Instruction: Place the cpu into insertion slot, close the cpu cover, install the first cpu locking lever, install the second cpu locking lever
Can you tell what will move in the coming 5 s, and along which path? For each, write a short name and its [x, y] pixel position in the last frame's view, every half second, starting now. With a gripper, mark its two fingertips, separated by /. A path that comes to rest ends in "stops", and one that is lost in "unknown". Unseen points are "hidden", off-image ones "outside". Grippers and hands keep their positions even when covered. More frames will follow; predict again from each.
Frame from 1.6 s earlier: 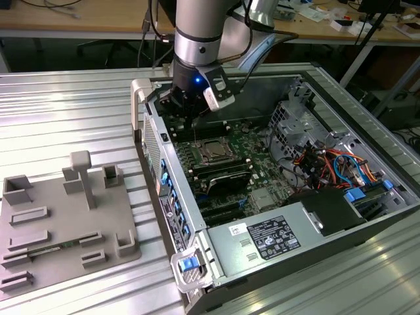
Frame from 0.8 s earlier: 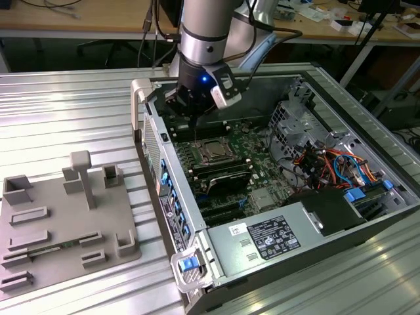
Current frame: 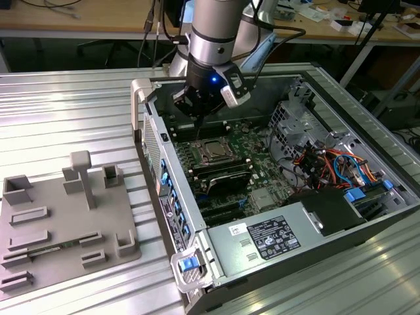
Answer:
first metal CPU locking lever: [198, 133] [205, 134] [206, 135] [207, 135] [207, 135] [207, 136] [208, 137] stops
gripper: [198, 125]/[198, 125] [208, 125]/[208, 125] [215, 125]/[214, 125] [214, 125]/[214, 125] [214, 126]/[213, 126] [215, 128]/[215, 128] [216, 130]/[216, 130] [216, 132]/[216, 132] stops

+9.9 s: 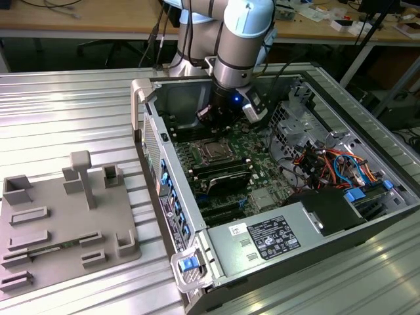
gripper: [216, 136]/[216, 136] [217, 134]/[217, 134] [217, 134]/[217, 134] [217, 134]/[217, 134] [217, 135]/[217, 135] [219, 137]/[219, 137] [221, 136]/[221, 136] [222, 136]/[222, 137] [223, 136]/[222, 136] [224, 137]/[224, 137] [226, 138]/[226, 138]

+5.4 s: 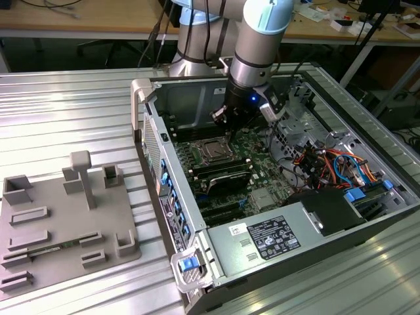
gripper: [230, 138]/[230, 138] [232, 138]/[232, 138] [234, 139]/[234, 139] [236, 143]/[236, 143] [239, 147]/[239, 148] [239, 151]/[239, 151] [235, 153]/[235, 153] [232, 155]/[232, 155] [228, 157]/[227, 157] [222, 158]/[221, 158] [216, 159]/[216, 159]

